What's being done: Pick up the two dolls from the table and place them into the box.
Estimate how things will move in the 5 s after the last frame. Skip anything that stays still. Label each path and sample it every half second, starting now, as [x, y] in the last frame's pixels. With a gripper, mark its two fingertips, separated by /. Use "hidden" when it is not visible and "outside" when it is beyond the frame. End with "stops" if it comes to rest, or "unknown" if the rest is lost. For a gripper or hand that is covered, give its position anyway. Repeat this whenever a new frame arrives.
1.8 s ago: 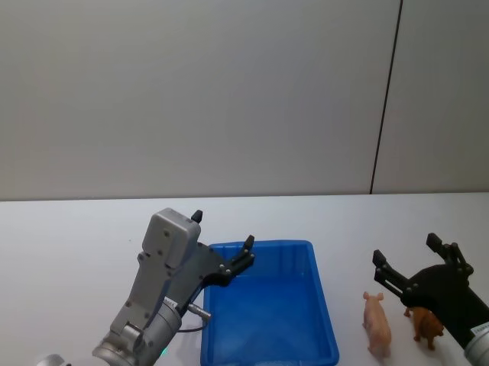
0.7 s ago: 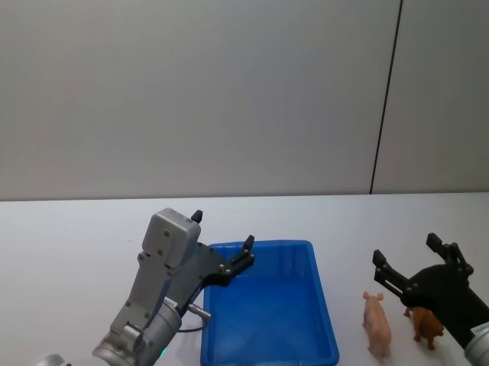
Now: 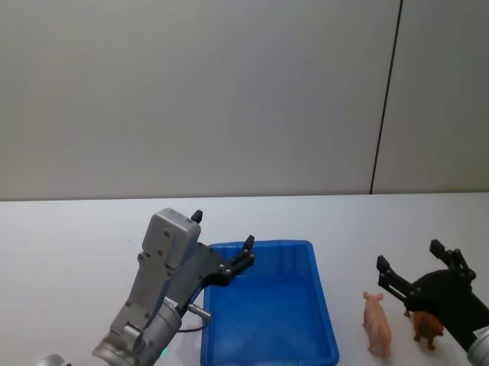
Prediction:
brown toy lion: [425, 319] [425, 319] [425, 319] [425, 319] [425, 319] [428, 308] [417, 283] [376, 261] [323, 292] [280, 341] [276, 339]
right gripper: [380, 258]/[435, 242] [399, 281]/[453, 269] [418, 310]/[471, 297] [413, 317]/[461, 304] [410, 320]/[447, 309] [416, 310]/[444, 302] [406, 287]/[433, 278] [368, 268]/[393, 255] [316, 268]/[345, 249] [276, 275]/[312, 250] [287, 274]/[332, 249]

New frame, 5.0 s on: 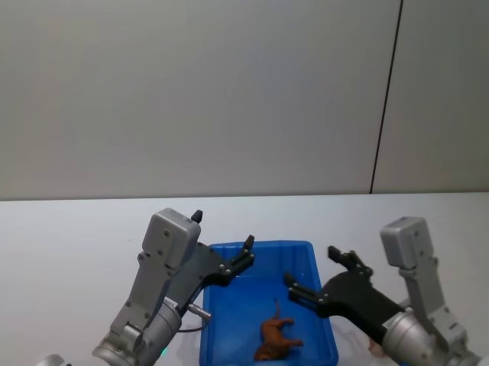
pink toy pig: [377, 324] [377, 324] [377, 324] [377, 324] [377, 324] [379, 323] [382, 312] [363, 284] [319, 258] [275, 311] [267, 311]
right gripper: [287, 274]/[332, 249] [330, 270]/[380, 250] [361, 287]/[413, 271] [359, 303]/[408, 288] [358, 319]/[403, 306] [364, 325]/[395, 315] [370, 315]/[393, 308] [353, 290]/[377, 281] [309, 267]/[332, 255] [280, 262]/[315, 245] [298, 255]/[346, 237]

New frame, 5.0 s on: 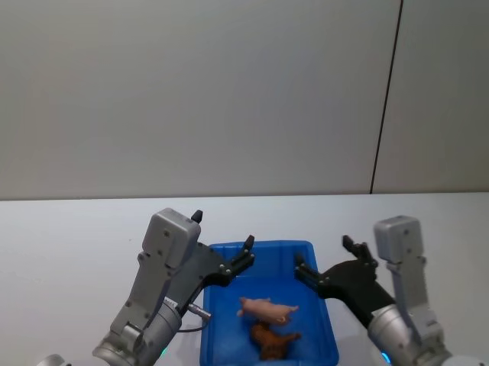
blue egg-shaped toy: hidden hidden hidden [131, 349] [131, 349] [131, 349] [132, 350] [135, 346] [139, 324] [156, 291] [198, 264]
left gripper: [199, 212]/[251, 237] [199, 212]/[251, 237] [192, 217]/[244, 241] [157, 240]/[210, 261] [123, 281]/[176, 297] [113, 309]/[162, 322] [113, 331]/[153, 340] [124, 331]/[148, 337] [129, 307]/[147, 313] [148, 276]/[162, 282] [192, 251]/[203, 258]
right gripper: [298, 255]/[346, 237] [339, 248]/[392, 236] [356, 246]/[411, 236] [361, 246]/[416, 236] stops

